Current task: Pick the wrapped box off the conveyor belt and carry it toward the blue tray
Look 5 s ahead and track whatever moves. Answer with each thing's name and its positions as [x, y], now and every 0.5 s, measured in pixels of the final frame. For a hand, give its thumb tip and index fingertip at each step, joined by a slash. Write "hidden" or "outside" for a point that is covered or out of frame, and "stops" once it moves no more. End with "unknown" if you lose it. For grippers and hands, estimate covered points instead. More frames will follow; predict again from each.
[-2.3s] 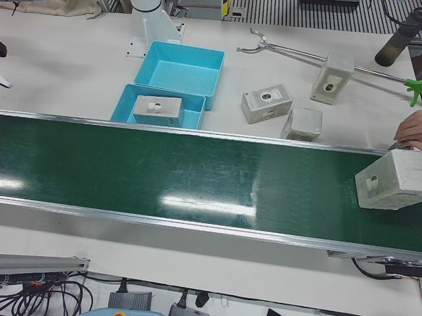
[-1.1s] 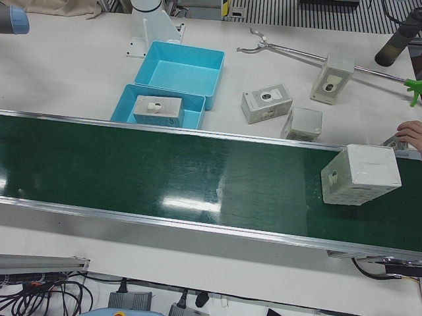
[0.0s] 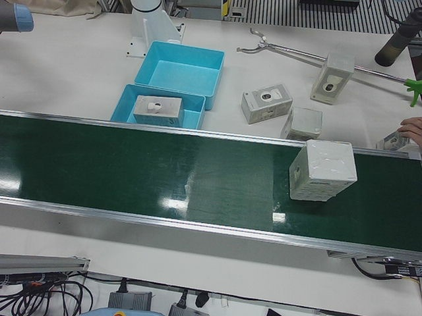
large plastic-wrapped white box: [322, 170] [305, 168] [289, 166] [272, 165] [255, 163] [238, 161] [222, 159] [205, 157] [189, 155] [173, 153] [158, 152]

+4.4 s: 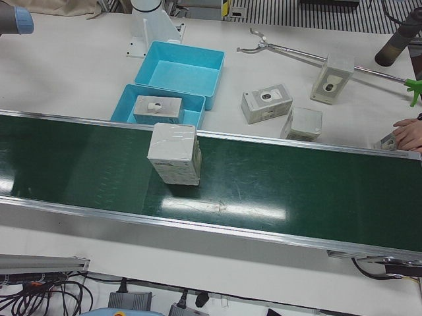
large plastic-wrapped white box: [175, 153] [160, 152] [145, 150] [129, 149] [114, 147] [100, 145] [86, 144] [72, 143] [58, 141] [44, 140] [31, 138]
tall white box with camera picture: [332, 79] [332, 79] [332, 79] [332, 79] [333, 80] [329, 84] [321, 90] [314, 96] [339, 78] [376, 53] [388, 70]
white five-fingered robot hand: outside outside outside [7, 103]/[0, 142] [8, 101]/[0, 142] [11, 101]/[0, 142] [14, 102]/[0, 143] [17, 102]/[0, 145] stops
human hand on the left: outside outside outside outside [348, 84]/[343, 69] [344, 92]/[338, 77] [337, 106]/[330, 91] [330, 120]/[321, 105] [349, 106]/[341, 90] [376, 82]/[370, 67] [399, 94]/[370, 78]

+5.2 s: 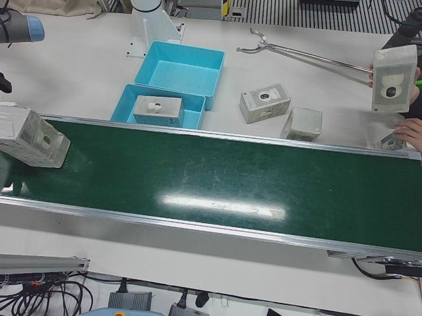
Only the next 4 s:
large plastic-wrapped white box: [25, 138] [17, 136] [10, 134] [17, 118] [41, 94] [97, 79] [133, 77] [153, 86] [170, 94]
tall white box with camera picture: [394, 80] [387, 99] [380, 119] [374, 126] [369, 125] hidden hidden hidden hidden
white five-fingered robot hand: [18, 105]/[0, 148] [14, 109]/[3, 151] [10, 112]/[7, 154] [16, 97]/[13, 137] [36, 72]/[31, 110] [84, 65]/[89, 97] [115, 58]/[126, 91] [131, 50]/[145, 92] [145, 43]/[162, 92]
human hand on the left: [410, 101]/[369, 84] [407, 114]/[371, 99] [403, 126]/[372, 113] [392, 127]/[365, 114] [378, 120]/[355, 107] outside outside outside outside
human hand on the right: [406, 130]/[394, 125] [406, 130]/[392, 131] [405, 130]/[390, 137] [405, 130]/[391, 136] [405, 129]/[394, 132] outside outside outside outside

